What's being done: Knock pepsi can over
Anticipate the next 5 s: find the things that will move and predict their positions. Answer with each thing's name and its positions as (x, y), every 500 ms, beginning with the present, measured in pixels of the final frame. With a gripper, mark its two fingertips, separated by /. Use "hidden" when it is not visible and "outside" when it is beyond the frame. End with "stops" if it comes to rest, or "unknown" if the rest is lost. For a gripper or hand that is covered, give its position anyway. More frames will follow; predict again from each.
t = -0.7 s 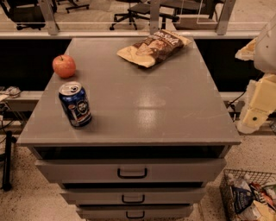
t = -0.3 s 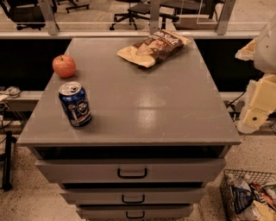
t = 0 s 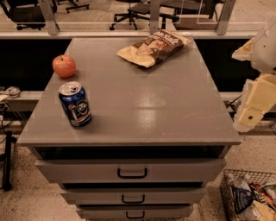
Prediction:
blue Pepsi can: (75, 104) (75, 104) (75, 104) (75, 104) (75, 104) (75, 104) (75, 104) (74, 105) (71, 106) (66, 107) (76, 97)
white gripper with yellow fingers: (240, 128)/(233, 56) (202, 127)/(198, 63) (177, 125)/(175, 65) (164, 124)/(164, 65) (147, 126)/(148, 66) (118, 131)/(122, 69) (90, 137)/(98, 74) (68, 139)/(80, 79) (52, 133)/(66, 83) (50, 118)/(62, 93) (60, 104)/(72, 84)

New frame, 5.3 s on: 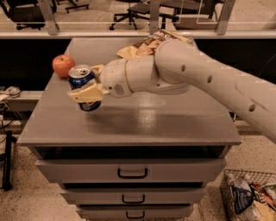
blue Pepsi can: (85, 88) (100, 83) (114, 78) (125, 76) (128, 79) (122, 88) (119, 96) (115, 101) (110, 105) stops
white gripper with yellow fingers: (70, 95)/(82, 75) (87, 92)/(93, 71) (104, 90)/(104, 68) (117, 90)/(113, 66) (122, 95)/(117, 69) (119, 105)/(113, 79) (116, 114)/(108, 87) (115, 122)/(103, 88) (121, 130)/(97, 76) (125, 125)/(108, 70) (143, 111)/(135, 58)

